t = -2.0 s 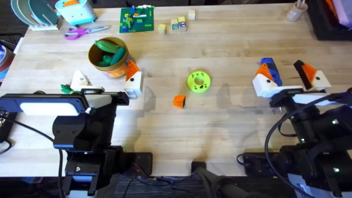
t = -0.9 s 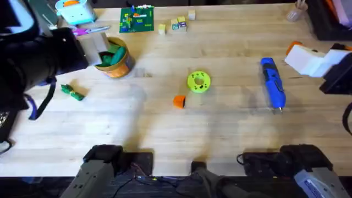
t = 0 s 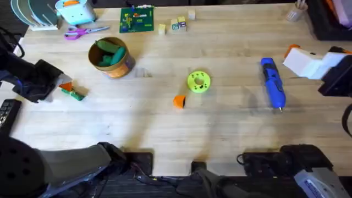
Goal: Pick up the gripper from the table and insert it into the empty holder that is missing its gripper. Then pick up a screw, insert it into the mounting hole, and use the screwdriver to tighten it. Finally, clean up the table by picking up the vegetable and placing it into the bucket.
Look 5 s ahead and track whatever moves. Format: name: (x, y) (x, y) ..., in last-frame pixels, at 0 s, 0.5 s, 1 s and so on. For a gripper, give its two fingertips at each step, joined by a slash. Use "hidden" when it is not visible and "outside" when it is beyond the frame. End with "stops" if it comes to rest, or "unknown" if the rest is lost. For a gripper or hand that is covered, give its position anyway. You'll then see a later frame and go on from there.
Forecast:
left gripper: (62, 81)/(71, 91) (88, 38)/(107, 46) (176, 48)/(194, 41) (191, 59)/(212, 52) (162, 51)/(209, 76) (155, 63)/(203, 93) (155, 77)/(197, 106) stops
right gripper: (291, 46)/(332, 48) (291, 46)/(332, 48) (291, 46)/(332, 48) (291, 46)/(332, 48) (291, 46)/(332, 48) (291, 46)/(332, 48) (291, 45)/(332, 47) (290, 42)/(329, 45) (260, 56)/(290, 54) (203, 87)/(218, 76) (180, 105)/(189, 92)

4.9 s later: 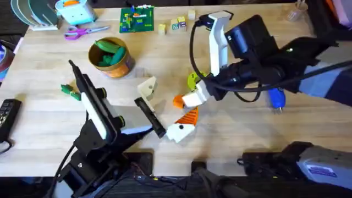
orange gripper finger: (179, 101) (179, 101) (179, 102) (178, 101) (186, 89) (205, 76) (203, 75) (179, 84) (171, 85) (166, 85) (161, 81)
right gripper: (180, 105)/(190, 91) (178, 107)/(184, 95) (177, 106)/(182, 98) (178, 103)/(181, 98) (185, 90)/(189, 87) (205, 74)/(208, 77) (204, 70)/(206, 77) (182, 78)/(185, 85) (176, 77)/(179, 84) (172, 76)/(175, 84) (166, 72)/(169, 79)

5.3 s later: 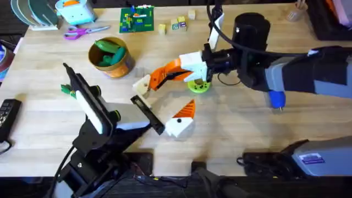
orange gripper finger: (159, 78) (152, 81) (150, 82) (153, 86) (157, 88) (160, 88) (160, 87) (160, 87) (157, 87) stops
left gripper: (150, 75)/(194, 100) (144, 74)/(189, 93) (142, 74)/(188, 92) (147, 75)/(192, 96) (152, 77)/(195, 101) (154, 78)/(197, 103) (155, 78)/(197, 103) (155, 78)/(197, 103) (152, 77)/(195, 100) (149, 77)/(193, 98) (162, 79)/(194, 99)
right gripper: (163, 69)/(166, 76) (149, 73)/(153, 81) (146, 74)/(150, 82) (146, 77)/(151, 85) (146, 78)/(154, 87) (152, 71)/(161, 81) (161, 69)/(167, 78) (160, 79)/(164, 84) (157, 77)/(161, 83) (154, 76)/(158, 82) (153, 75)/(159, 81)

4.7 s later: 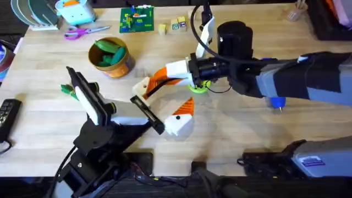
left gripper: (149, 77)/(193, 97) (171, 80)/(195, 100) stops
right gripper: (154, 76)/(158, 81) (152, 75)/(159, 81) (162, 59)/(172, 70) (193, 52)/(203, 62) (198, 85)/(215, 66) (199, 88)/(210, 75) (200, 91)/(206, 83) (200, 90)/(204, 84) (200, 88)/(202, 85) (200, 85)/(202, 83) (193, 63)/(195, 61)

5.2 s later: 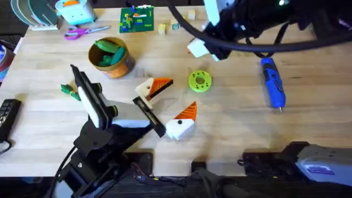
orange gripper finger: (159, 87) (164, 91) (168, 94) (170, 95) (170, 95) (170, 95) (170, 95) (170, 95) (170, 95) (171, 95) (174, 99)
small black screw: hidden hidden hidden hidden hidden hidden hidden (160, 93) (160, 94) (160, 94) (163, 100)
left gripper: (173, 80)/(196, 101) (180, 86)/(201, 111) (185, 91)/(204, 118) (186, 92)/(205, 119) (186, 92)/(205, 119) (186, 92)/(205, 119) (186, 92)/(205, 119) (186, 92)/(205, 119) (186, 92)/(204, 118) (186, 92)/(203, 118) (189, 96)/(199, 111)
right gripper: (189, 53)/(191, 51) (167, 75)/(169, 73) (156, 90)/(158, 88) (158, 93)/(160, 91) (159, 94)/(161, 91) (160, 93)/(164, 89) (162, 91)/(169, 85) (171, 91)/(181, 80) (205, 95)/(221, 75) (239, 99)/(261, 70) (236, 101)/(255, 74)

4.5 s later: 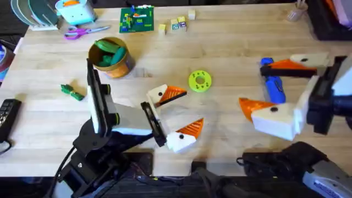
orange gripper finger: (171, 95) (174, 99) (178, 104) stops
small black screw: (160, 94) (163, 100) (166, 105) stops
blue electric screwdriver: (273, 84) (273, 84) (273, 84) (273, 84) (273, 84) (273, 84) (273, 84) (273, 84) (273, 87) (251, 72) (224, 53)
left gripper: (186, 92)/(203, 118) (189, 96)/(199, 111) (192, 100)/(195, 104) stops
right gripper: (239, 99)/(261, 70) (236, 101)/(255, 74) (233, 103)/(250, 77) (242, 90)/(261, 71) (254, 74)/(276, 62) (254, 79)/(276, 67) (253, 78)/(276, 66) (260, 74)/(273, 68) (261, 75)/(274, 69) (243, 54)/(256, 49) (220, 28)/(233, 24)

